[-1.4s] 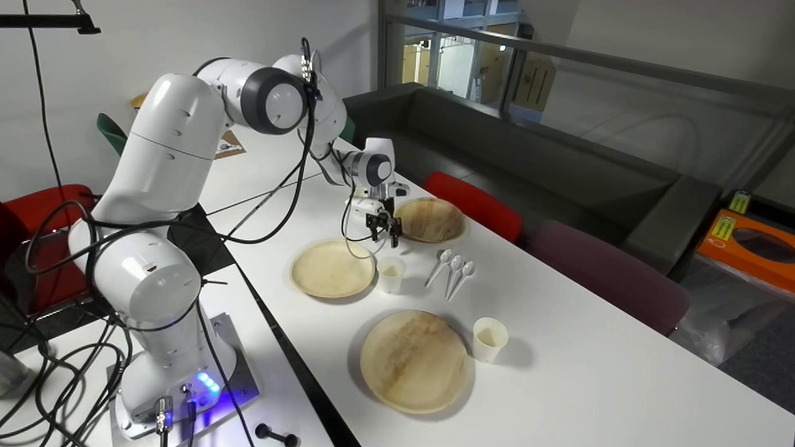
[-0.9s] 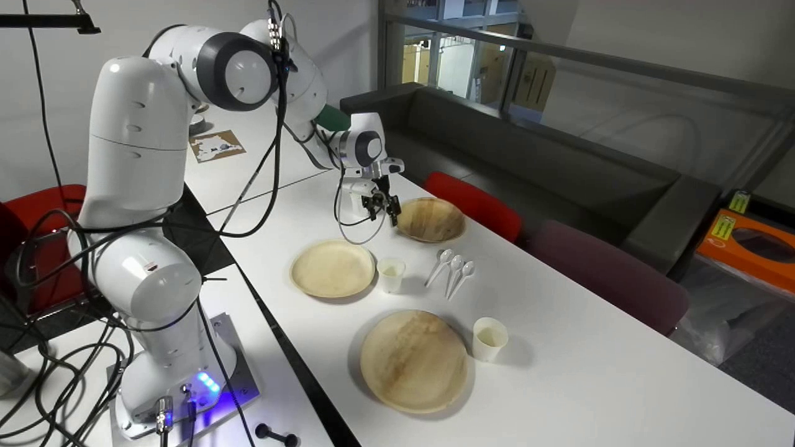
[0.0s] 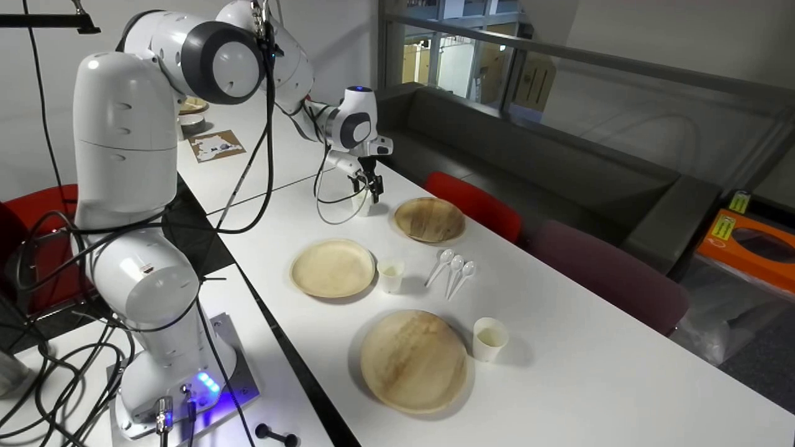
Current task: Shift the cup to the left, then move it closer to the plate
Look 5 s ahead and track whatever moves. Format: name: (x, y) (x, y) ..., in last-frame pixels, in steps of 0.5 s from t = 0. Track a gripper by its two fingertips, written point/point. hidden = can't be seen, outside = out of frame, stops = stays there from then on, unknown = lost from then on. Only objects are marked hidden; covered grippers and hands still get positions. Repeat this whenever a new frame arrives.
white paper cup: (361, 201) (361, 201) (361, 201) (366, 200) (373, 199) (378, 199) stops
gripper: (375, 203)/(358, 192) (379, 205)/(362, 194) (376, 206)/(360, 197) (376, 205)/(368, 200) (379, 196)/(378, 196) (383, 195)/(383, 194) (390, 195)/(388, 194) (396, 197)/(386, 190) (398, 193)/(384, 183) (402, 219)/(386, 213) (396, 242)/(378, 236)

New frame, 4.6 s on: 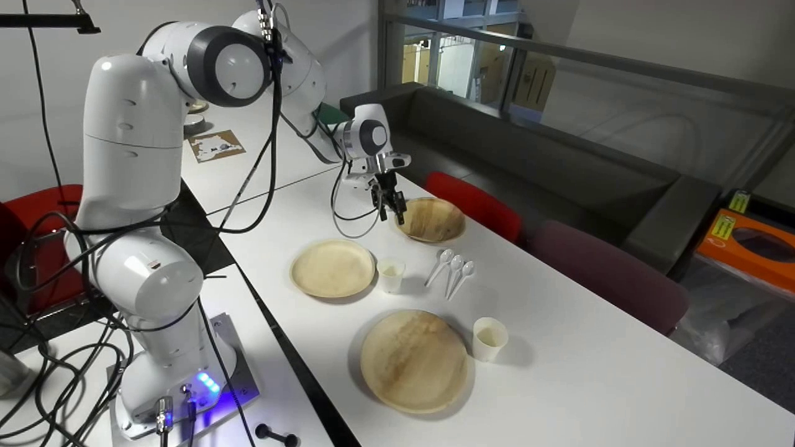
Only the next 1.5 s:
gripper: (401, 226)/(385, 221) (396, 243)/(377, 236) (393, 242)/(370, 232) (354, 248)/(331, 232)

